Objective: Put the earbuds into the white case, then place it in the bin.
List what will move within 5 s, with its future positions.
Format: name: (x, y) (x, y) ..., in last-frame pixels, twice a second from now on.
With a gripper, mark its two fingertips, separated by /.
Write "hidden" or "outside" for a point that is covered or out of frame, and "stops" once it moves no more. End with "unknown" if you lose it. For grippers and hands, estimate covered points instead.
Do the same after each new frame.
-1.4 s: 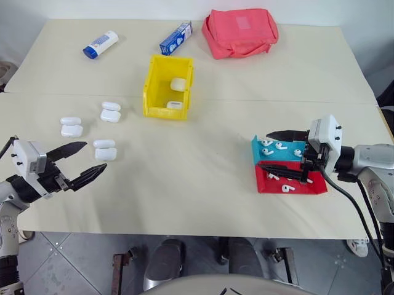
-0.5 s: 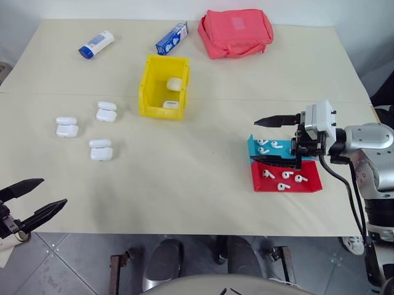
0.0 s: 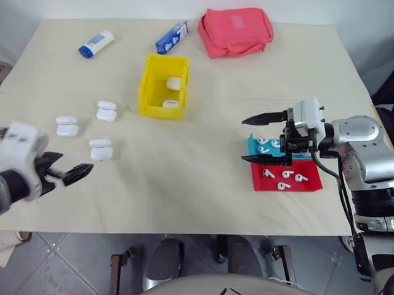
white earbud case: (102, 151) (101, 151) (100, 152) (108, 147) (147, 124) (187, 101) (217, 115) (224, 147) (226, 161) (226, 167) (227, 168)
left gripper: (63, 154)/(94, 165) (80, 150)/(102, 161) (96, 147)/(111, 157) (113, 140)/(124, 151) (148, 118)/(161, 132) (183, 97)/(198, 114) (213, 108)/(225, 134) (222, 136)/(229, 167) (225, 149)/(229, 180) (226, 154)/(230, 186) (227, 155)/(230, 187)
right gripper: (241, 122)/(241, 157) (240, 126)/(239, 161) (238, 129)/(237, 164) (239, 132)/(238, 167) (251, 134)/(246, 167) (264, 136)/(255, 168) (283, 156)/(271, 184) (302, 175)/(287, 199) (297, 176)/(284, 197) (289, 177)/(280, 196) (286, 179)/(279, 195)

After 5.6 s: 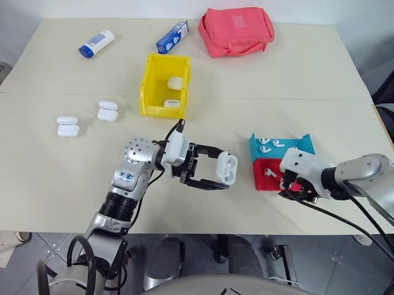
white earbud case: (227, 168) (227, 167) (227, 167) (231, 152) (232, 148) (232, 148) (231, 151) (231, 148) (230, 143) (227, 139) (223, 138)
white earbud: (285, 186) (285, 186) (284, 186) (255, 159) (236, 142) (234, 139) (236, 143) (236, 141) (235, 137) (232, 133) (228, 132)
left gripper: (227, 155)/(230, 187) (227, 153)/(231, 186) (227, 153)/(231, 185) (230, 140)/(236, 172) (231, 138)/(236, 168) (231, 138)/(237, 168) (230, 141)/(235, 171) (230, 138)/(235, 168) (229, 133)/(235, 163) (226, 130)/(232, 159) (222, 129)/(228, 157)
right gripper: (283, 179)/(278, 194) (283, 181)/(277, 192) (283, 183)/(280, 190) (254, 153)/(251, 163) (235, 136)/(232, 146) (233, 133)/(229, 143) (236, 138)/(232, 147) (242, 137)/(237, 148) (249, 135)/(242, 150) (303, 163)/(292, 176) (334, 172)/(317, 187)

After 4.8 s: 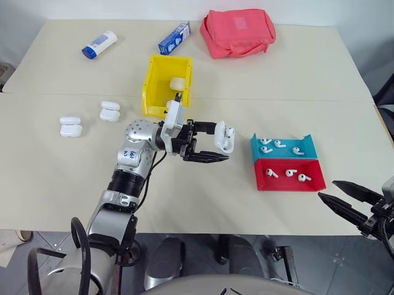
white earbud: (280, 144) (281, 145) (277, 143) (274, 142) hidden (274, 142) (274, 142) (274, 142) (273, 138) (260, 124) (242, 121)
right gripper: (332, 182)/(318, 194) (336, 158)/(316, 178) (308, 129)/(294, 146) (284, 126)/(273, 142) (278, 129)/(268, 144) (274, 131)/(266, 145) (273, 133)/(266, 146) (272, 135)/(268, 145) (272, 133)/(270, 140) (260, 119)/(256, 127) (243, 116)/(238, 124)

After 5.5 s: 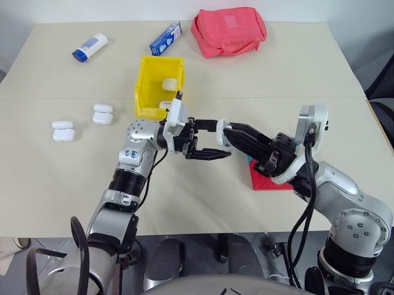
white earbud case: (225, 135) (224, 135) (223, 135) (222, 135) (220, 135) (223, 137) (224, 136) (218, 120) (186, 81) (172, 85) (167, 95)
white earbud: (228, 128) (227, 135) (226, 138) (225, 141) (223, 142) (227, 143) hidden hidden hidden hidden hidden
left gripper: (225, 126)/(231, 154) (223, 126)/(230, 153) (221, 126)/(228, 153) (220, 127)/(227, 153) (219, 127)/(223, 153) (221, 126)/(224, 152) (223, 124)/(223, 149) (216, 111)/(220, 134) (179, 77)/(194, 94) (160, 66)/(178, 86) (151, 79)/(167, 104)
right gripper: (229, 123)/(223, 131) (229, 132)/(223, 140) (230, 137)/(224, 148) (231, 143)/(225, 155) (242, 143)/(237, 151) (222, 128)/(221, 132) (233, 132)/(232, 135) (267, 142)/(259, 155) (281, 133)/(269, 161) stops

